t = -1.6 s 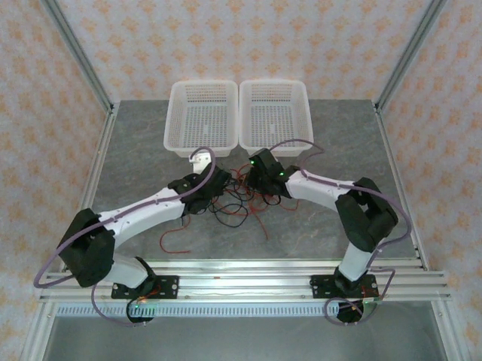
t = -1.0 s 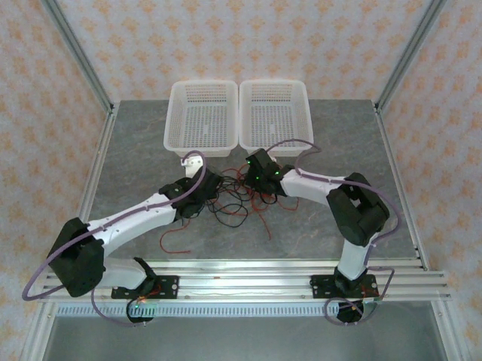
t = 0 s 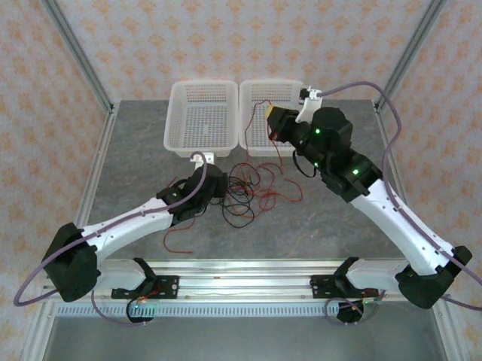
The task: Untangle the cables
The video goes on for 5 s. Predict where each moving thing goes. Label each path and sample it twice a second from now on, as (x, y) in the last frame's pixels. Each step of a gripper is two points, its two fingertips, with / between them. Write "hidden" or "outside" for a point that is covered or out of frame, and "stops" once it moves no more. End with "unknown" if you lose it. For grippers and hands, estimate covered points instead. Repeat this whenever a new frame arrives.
red cable: (261, 132) (269, 111) (277, 90) (278, 89) (275, 101) (271, 114) (271, 118) stops
red cable: (188, 221) (188, 221) (188, 221) (188, 221) (188, 221) (188, 221) (188, 221) (188, 221) (188, 221) (191, 218) (216, 194)
robot's left gripper: (209, 175)/(222, 175) (228, 158)/(241, 160) (195, 162)/(222, 162) (181, 165)/(209, 163) (175, 166)/(202, 162) (173, 177)/(199, 172) (182, 188)/(204, 185) (179, 210)/(196, 206) (189, 213)/(199, 210) (196, 209)/(196, 209) (213, 173)/(213, 173)
robot's right gripper: (271, 108)/(271, 108) (284, 77)/(284, 77) (289, 38)/(289, 38) (277, 81)/(277, 81) (279, 114)/(279, 114) (278, 113)/(291, 114) (289, 95)/(306, 97) (304, 123)/(322, 127) (297, 141)/(313, 144) (294, 147)/(309, 151) (267, 170)/(279, 174)

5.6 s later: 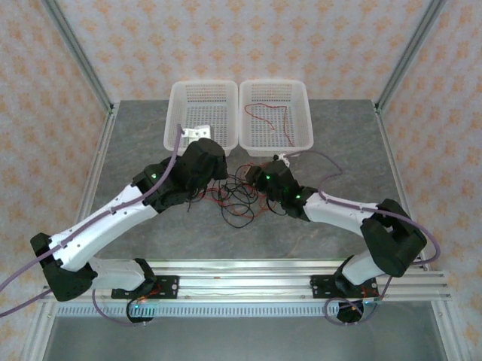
red cable: (222, 177) (228, 153) (241, 140) (254, 129) (266, 121) (272, 125) (277, 127) stops
robot's left gripper: (217, 155)/(217, 155) (221, 139)/(221, 139) (232, 107)/(232, 107) (248, 88)/(248, 88) (270, 92)/(270, 92) (276, 114)/(276, 114) (271, 115)/(287, 118) (261, 108)/(283, 113) (227, 84)/(259, 87) (196, 120)/(227, 119) (179, 147)/(208, 142)
robot's right gripper: (250, 172)/(259, 178) (251, 183)/(260, 188) (258, 186)/(267, 191) (267, 178)/(277, 183) (277, 182)/(287, 186) (283, 185)/(293, 190) (290, 188)/(301, 194) (291, 190)/(302, 196) (264, 193)/(276, 195) (240, 180)/(248, 175) (230, 180)/(236, 172)

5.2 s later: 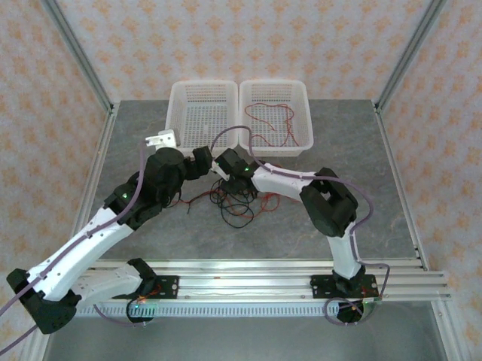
black cable: (227, 190) (224, 187) (221, 169) (220, 152) (220, 147) (220, 141) (221, 132) (225, 109) (221, 82) (203, 90) (199, 110)
black cable: (235, 191) (235, 191) (233, 186) (232, 182) (232, 184) (230, 184) (228, 182) (226, 181) stops
black cable: (237, 205) (236, 204) (234, 195) (233, 190) (232, 190) (229, 191) (226, 193) (224, 194) stops
red cable: (209, 199) (210, 196) (214, 185) (216, 179) (214, 180) (211, 181) (209, 180) (208, 181) stops
robot's left gripper: (174, 154)/(203, 148) (168, 165)/(196, 158) (172, 182)/(198, 175) (180, 175)/(205, 170) (197, 163)/(222, 162) (213, 169)/(216, 169) (214, 176)/(214, 176) (211, 181)/(215, 180) (189, 184)/(212, 181) (172, 177)/(197, 171) (158, 176)/(184, 166)
robot's right gripper: (230, 184)/(236, 176) (232, 176)/(232, 176) (228, 143)/(228, 143) (227, 135)/(227, 135) (227, 133)/(227, 133) (228, 128)/(228, 128) (240, 119)/(240, 119) (235, 101)/(235, 101) (239, 72)/(239, 72) (213, 68)/(213, 68) (204, 98)/(204, 98)

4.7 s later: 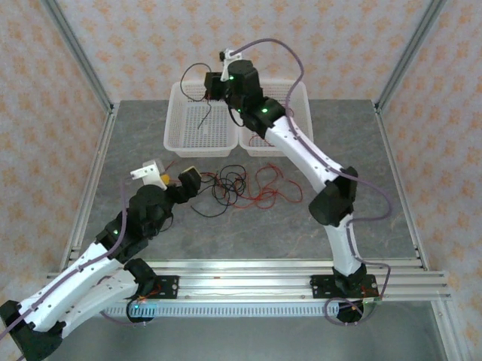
black cable: (197, 92) (200, 123) (206, 134) stops
robot's left gripper: (168, 175)/(193, 168) (154, 176)/(180, 165) (159, 180)/(186, 169) (167, 183)/(193, 173) (183, 188)/(203, 181) (203, 200)/(214, 196) (204, 195)/(213, 191) (206, 191)/(214, 188) (210, 191)/(211, 191) (208, 183)/(208, 183) (217, 177)/(217, 177)
robot's right gripper: (207, 76)/(207, 76) (206, 109)/(206, 109) (206, 124)/(218, 122) (206, 117)/(223, 116) (219, 116)/(236, 117) (245, 145)/(262, 147) (254, 154)/(270, 156) (255, 156)/(271, 158) (255, 155)/(271, 158) (251, 161)/(266, 165) (225, 173)/(238, 176)

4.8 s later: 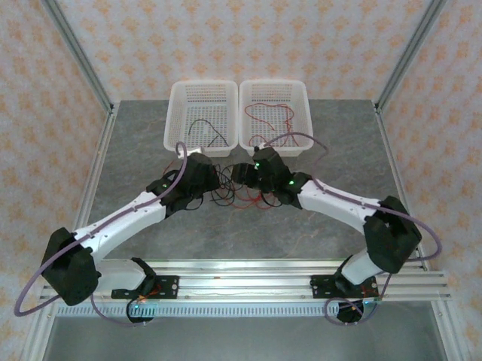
black cable: (221, 178) (219, 181) (216, 184) (213, 187) (214, 190) (215, 193) (215, 192) (215, 191) (215, 188) (214, 176) (218, 154)
black cable: (223, 190) (222, 194) (220, 198) (219, 202) (221, 203) (222, 203) (222, 203) (222, 203) (222, 203) (220, 202) (216, 198)
red cable: (206, 179) (206, 182) (206, 185) (206, 188) stops
robot's left gripper: (213, 174)/(213, 174) (214, 176)/(214, 176) (213, 168)/(213, 168) (208, 156)/(208, 156) (198, 137)/(198, 137) (183, 187)/(199, 183) (187, 197)/(198, 193) (192, 192)/(201, 188) (197, 190)/(197, 190) (199, 159)/(199, 159) (200, 142)/(200, 142)
robot's right gripper: (235, 171)/(249, 174) (220, 172)/(231, 175) (219, 169)/(230, 170) (225, 177)/(227, 178) (234, 186)/(237, 186) (233, 173)/(236, 174) (232, 173)/(239, 175) (234, 173)/(241, 176) (235, 175)/(242, 177) (236, 184)/(243, 186) (235, 187)/(241, 189)

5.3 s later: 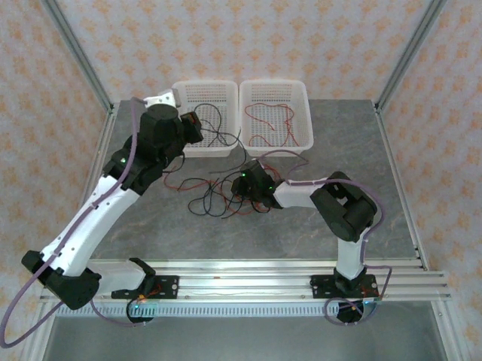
black cable: (221, 138) (205, 107) (205, 120) (206, 126) (211, 131) (209, 128) stops
robot's left gripper: (194, 116)/(194, 116) (187, 81)/(187, 81) (195, 82)/(195, 82) (200, 96)/(200, 96) (199, 114)/(208, 112) (189, 108)/(209, 104) (192, 108)/(215, 105) (178, 150)/(200, 145) (176, 162)/(197, 155) (174, 161)/(195, 154) (178, 173)/(198, 167)
robot's right gripper: (235, 187)/(241, 189) (237, 189)/(243, 191) (245, 182)/(252, 184) (262, 193)/(270, 196) (265, 194)/(272, 197) (265, 196)/(273, 199) (265, 198)/(273, 200) (252, 188)/(259, 189) (234, 187)/(241, 184) (235, 184)/(235, 183) (232, 161)/(232, 161)

